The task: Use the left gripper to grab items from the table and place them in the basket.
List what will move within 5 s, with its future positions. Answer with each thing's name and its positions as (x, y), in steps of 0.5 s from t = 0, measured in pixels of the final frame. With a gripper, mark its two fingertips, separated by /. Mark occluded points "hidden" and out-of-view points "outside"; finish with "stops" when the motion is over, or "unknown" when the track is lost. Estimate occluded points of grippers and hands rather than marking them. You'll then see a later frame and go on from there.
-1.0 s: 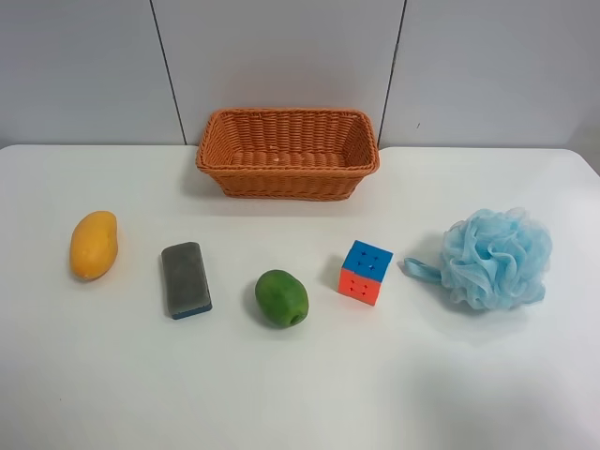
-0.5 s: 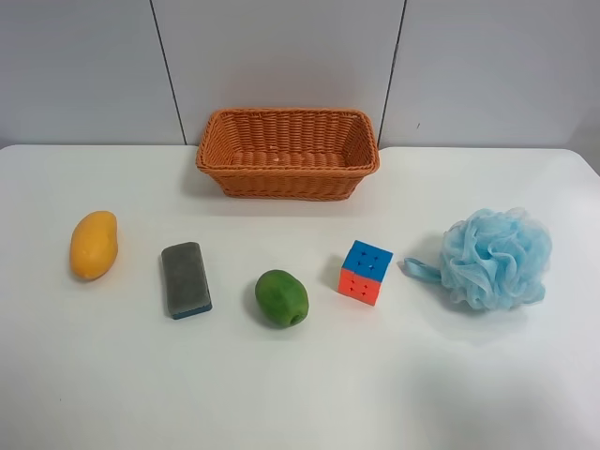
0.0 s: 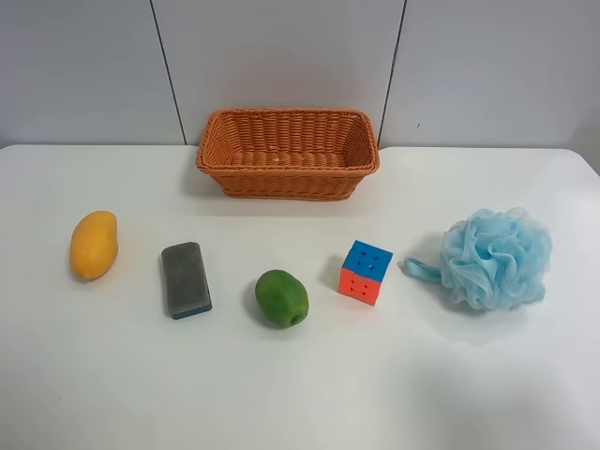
grey and blue eraser: (186, 280) (186, 280) (186, 280) (186, 280) (186, 280) (186, 280) (185, 264) (185, 229) (184, 194) (203, 129) (244, 101)
black robot gripper: outside outside (22, 179)/(105, 172) (100, 238)/(189, 222) (140, 270)/(220, 249) (155, 288)/(230, 268) (157, 277)/(227, 259) (158, 240)/(218, 227) (159, 204)/(210, 195) (180, 136)/(226, 129) (224, 107)/(264, 102)

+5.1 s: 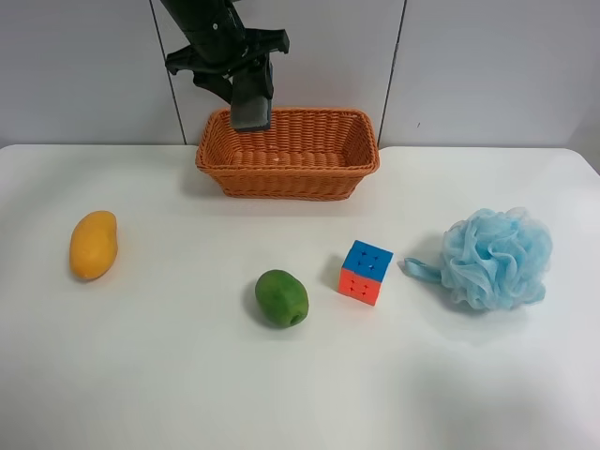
grey and blue eraser: (251, 98) (269, 131) (277, 160) stops
black robot gripper: (232, 103)/(270, 98) (253, 130)/(285, 128) (262, 156)/(292, 152) (243, 139)/(301, 133) (181, 59)/(255, 60) (92, 75)/(182, 78) (0, 167)/(106, 159) outside outside outside outside

